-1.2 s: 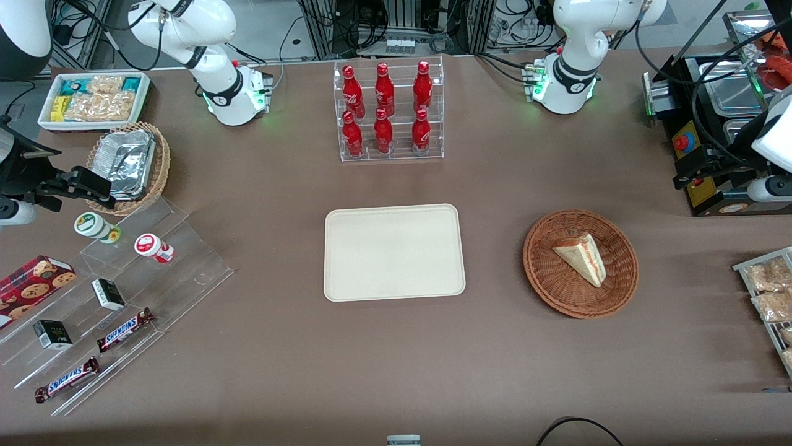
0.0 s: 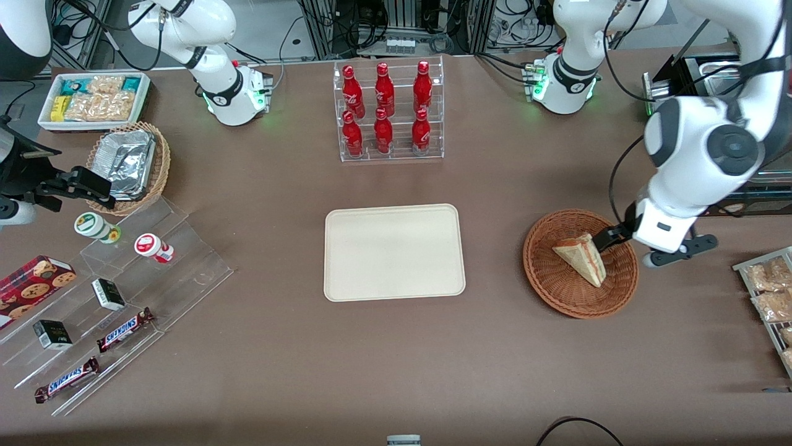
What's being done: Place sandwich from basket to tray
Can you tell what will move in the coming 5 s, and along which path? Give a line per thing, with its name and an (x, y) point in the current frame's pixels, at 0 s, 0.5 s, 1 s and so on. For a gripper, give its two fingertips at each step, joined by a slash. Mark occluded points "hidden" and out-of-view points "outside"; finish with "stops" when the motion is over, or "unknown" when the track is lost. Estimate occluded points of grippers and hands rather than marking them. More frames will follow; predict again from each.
triangular sandwich: (583, 258) (583, 258) (583, 258) (583, 258) (576, 256) (561, 254) (502, 253) (444, 252) (421, 253) (400, 248) (393, 246)
gripper: (601, 248)/(637, 236) (583, 250)/(611, 232) (575, 256)/(601, 238) (571, 257)/(587, 245) (578, 250)/(587, 244) (554, 244)/(565, 238) (478, 237)/(485, 234) (434, 234)/(440, 233) (413, 238)/(419, 237) (396, 236)/(402, 236) (391, 235)/(397, 235)

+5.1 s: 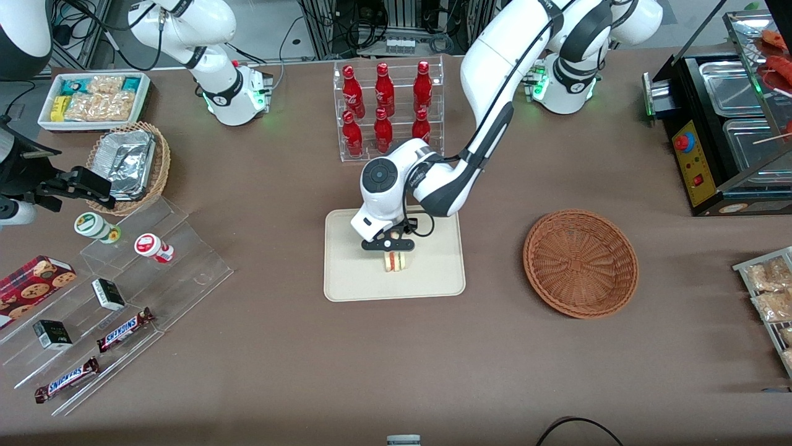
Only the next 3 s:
gripper: (391, 235)/(398, 235) (374, 237)/(403, 236) (392, 241)/(430, 235) (483, 220)/(527, 207) (578, 179)/(628, 169) (652, 176)/(705, 170) (688, 171)/(743, 168)

